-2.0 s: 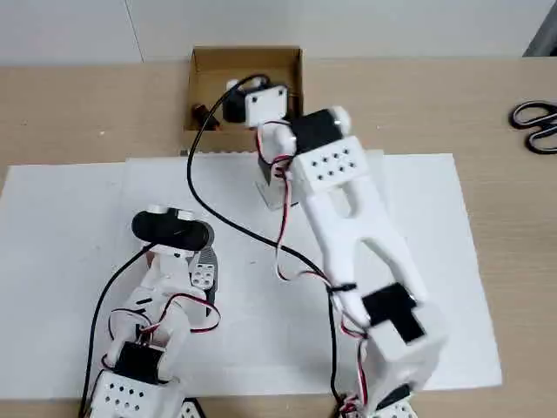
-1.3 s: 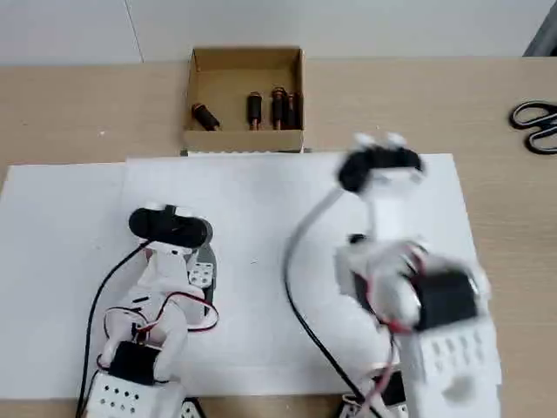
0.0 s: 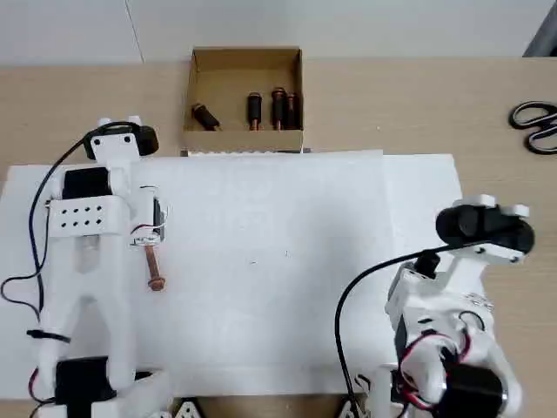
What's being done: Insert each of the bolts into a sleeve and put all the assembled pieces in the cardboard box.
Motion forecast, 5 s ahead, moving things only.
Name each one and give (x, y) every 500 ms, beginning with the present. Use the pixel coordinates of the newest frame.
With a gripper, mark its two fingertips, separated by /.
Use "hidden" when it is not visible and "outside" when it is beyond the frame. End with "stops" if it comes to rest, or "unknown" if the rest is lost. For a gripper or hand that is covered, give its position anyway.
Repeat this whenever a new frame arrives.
copper bolt: (152, 261) (152, 261) (152, 261) (155, 262) (155, 256) (190, 234) (199, 235) (204, 251) (218, 254) (228, 255) (229, 256)
left gripper: (135, 233)/(155, 232) (141, 259)/(162, 258) (143, 266)/(164, 266) (149, 273)/(163, 273) (148, 267)/(161, 267) (179, 244)/(189, 252) (184, 239)/(191, 250) (188, 248)/(190, 259) (200, 247)/(199, 260) (202, 227)/(200, 244) (197, 215)/(209, 229)

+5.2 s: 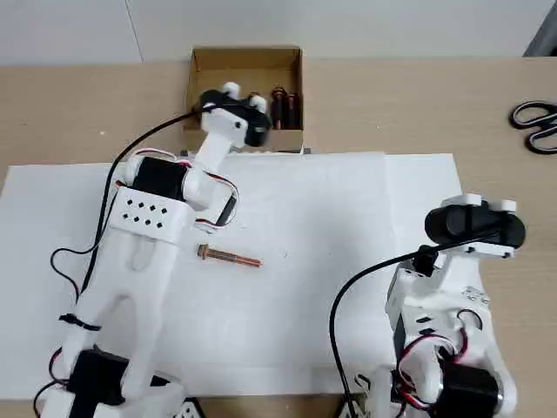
copper bolt: (229, 256) (229, 256) (229, 256) (229, 256) (229, 256) (229, 255) (227, 259) (224, 264) (227, 261) (224, 235) (203, 193)
black sleeve: (424, 260) (427, 263) (430, 266) (430, 266) (430, 266) (430, 266) (430, 266) (430, 266) (430, 266) (428, 265) (397, 263)
white paper sheet: (254, 260) (254, 260) (254, 260) (254, 260) (254, 260) (254, 261) (253, 264) (251, 266) (246, 266) (244, 269) (242, 271)
left gripper: (195, 216)/(217, 226) (193, 240)/(214, 237) (191, 262)/(211, 249) (192, 268)/(214, 250) (195, 269)/(217, 250) (198, 268)/(220, 249) (203, 266)/(222, 250) (210, 262)/(222, 251) (216, 257)/(228, 248) (212, 228)/(224, 221) (193, 180)/(206, 176)
right gripper: (413, 262)/(434, 267) (414, 260)/(437, 265) (416, 258)/(440, 264) (416, 257)/(440, 263) (416, 257)/(440, 263) (416, 257)/(440, 263) (416, 257)/(440, 263) (416, 257)/(440, 263) (416, 257)/(440, 263) (414, 257)/(438, 262) (385, 258)/(408, 258)

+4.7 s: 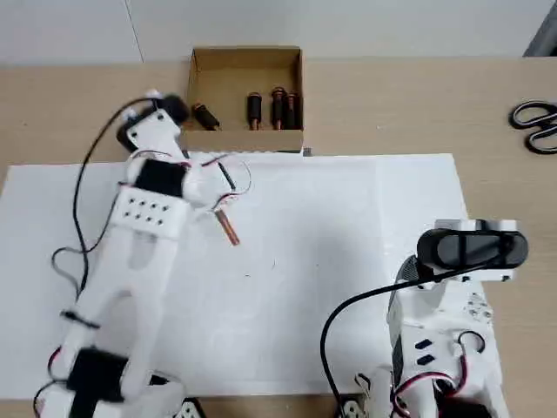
copper bolt: (222, 218) (191, 177) (178, 197) (202, 218) (224, 231) (236, 239) (251, 260) (258, 275) (269, 279) (278, 273) (286, 265)
black sleeve: (426, 265) (378, 262) (320, 264) (272, 264) (259, 267) (256, 270) (260, 273) hidden hidden hidden hidden
left gripper: (210, 209)/(221, 203) (181, 160)/(197, 159) (158, 183)/(175, 177) (183, 205)/(201, 199) (206, 216)/(223, 211) (218, 223)/(236, 219) (238, 243)/(255, 240) (245, 255)/(262, 256) (255, 256)/(271, 261) (236, 250)/(251, 254) (209, 241)/(223, 244)
right gripper: (413, 258)/(437, 262) (366, 258)/(389, 255) (312, 266)/(332, 257) (266, 272)/(283, 258) (253, 276)/(270, 262) (251, 279)/(267, 264) (254, 279)/(271, 265) (253, 280)/(269, 265) (253, 280)/(270, 265) (260, 274)/(278, 260) (269, 268)/(288, 255)

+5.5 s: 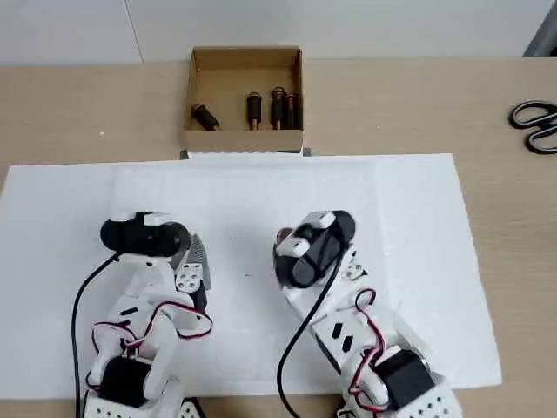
copper bolt: (294, 258) (292, 190) (282, 121) (256, 86) (253, 95) (250, 99) stops
assembled bolt and sleeve: (254, 111) (254, 111) (254, 111) hidden hidden (222, 116) stops
right gripper: (278, 261)/(298, 250) (279, 195)/(299, 186) (272, 129)/(291, 120) (247, 92)/(265, 83) (241, 100)/(265, 89) (237, 98)/(268, 84) (248, 90)/(279, 79) (273, 104)/(305, 92) (335, 142)/(369, 135) (348, 226)/(378, 220) (347, 239)/(370, 235)

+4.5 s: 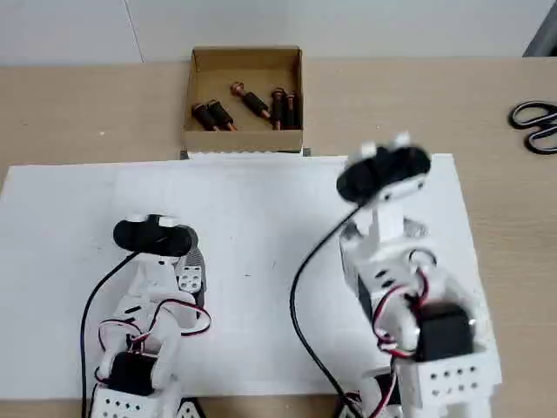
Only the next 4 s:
right gripper: (348, 226)/(378, 220) (347, 239)/(370, 235) (346, 253)/(362, 249) stops

